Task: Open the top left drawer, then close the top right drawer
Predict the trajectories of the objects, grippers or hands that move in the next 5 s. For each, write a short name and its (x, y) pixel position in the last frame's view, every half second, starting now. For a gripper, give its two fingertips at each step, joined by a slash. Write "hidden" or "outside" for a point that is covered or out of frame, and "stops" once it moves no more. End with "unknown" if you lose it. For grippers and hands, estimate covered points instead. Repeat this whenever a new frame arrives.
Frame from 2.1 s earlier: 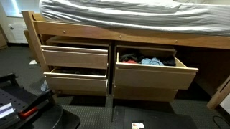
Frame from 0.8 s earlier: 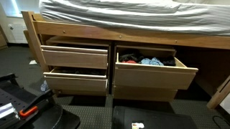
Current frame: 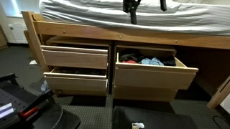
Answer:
gripper: (165, 10)/(137, 23) (178, 30)/(148, 40) (178, 27)/(149, 39) (178, 27)/(149, 39) (157, 34)/(134, 45) (132, 41)/(113, 55) (107, 50)/(91, 60) (73, 53)/(57, 59) (76, 54)/(61, 58) (66, 65)/(52, 65) (64, 63)/(50, 61)

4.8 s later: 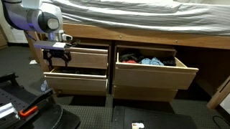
gripper: (66, 66)/(52, 65) (57, 60)/(44, 57) (55, 58)/(43, 53) (65, 46)/(55, 41) (67, 43)/(58, 38) (66, 47)/(60, 39) (68, 50)/(63, 42) (75, 48)/(72, 40) (76, 50)/(74, 43) (77, 53)/(76, 46) (80, 56)/(79, 49)

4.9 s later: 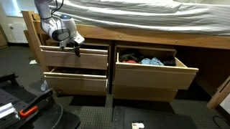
wooden drawer with gray clothes: (75, 56) (74, 57) (73, 59) (72, 61) stops
gripper: (80, 56)/(79, 49) (81, 56)/(80, 49) (71, 54)/(72, 51) (68, 52)/(69, 49) (68, 52)/(69, 49) (72, 53)/(74, 48) (74, 52)/(75, 46) (71, 51)/(73, 45) (73, 55)/(75, 49) (72, 58)/(75, 53) (74, 58)/(77, 53)

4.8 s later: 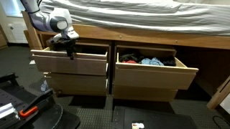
gripper: (73, 59)/(75, 54) (70, 61)/(75, 56) (67, 63)/(74, 59) (91, 62)/(99, 56) (100, 62)/(109, 56) (120, 62)/(124, 55) (121, 62)/(124, 55) (114, 61)/(113, 55) (114, 63)/(112, 58) (123, 75)/(124, 71) (124, 74)/(123, 70)

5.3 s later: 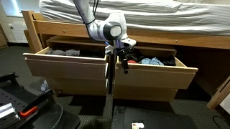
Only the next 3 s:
wooden drawer with colorful clothes: (153, 71) (152, 69) (152, 69) (152, 69) (149, 66) (147, 62) (145, 59)
gripper: (126, 73)/(123, 68) (129, 75)/(125, 68) (132, 77)/(127, 70) (137, 90)/(129, 81) (135, 79)/(128, 71) (125, 59)/(120, 53) (125, 61)/(121, 55)

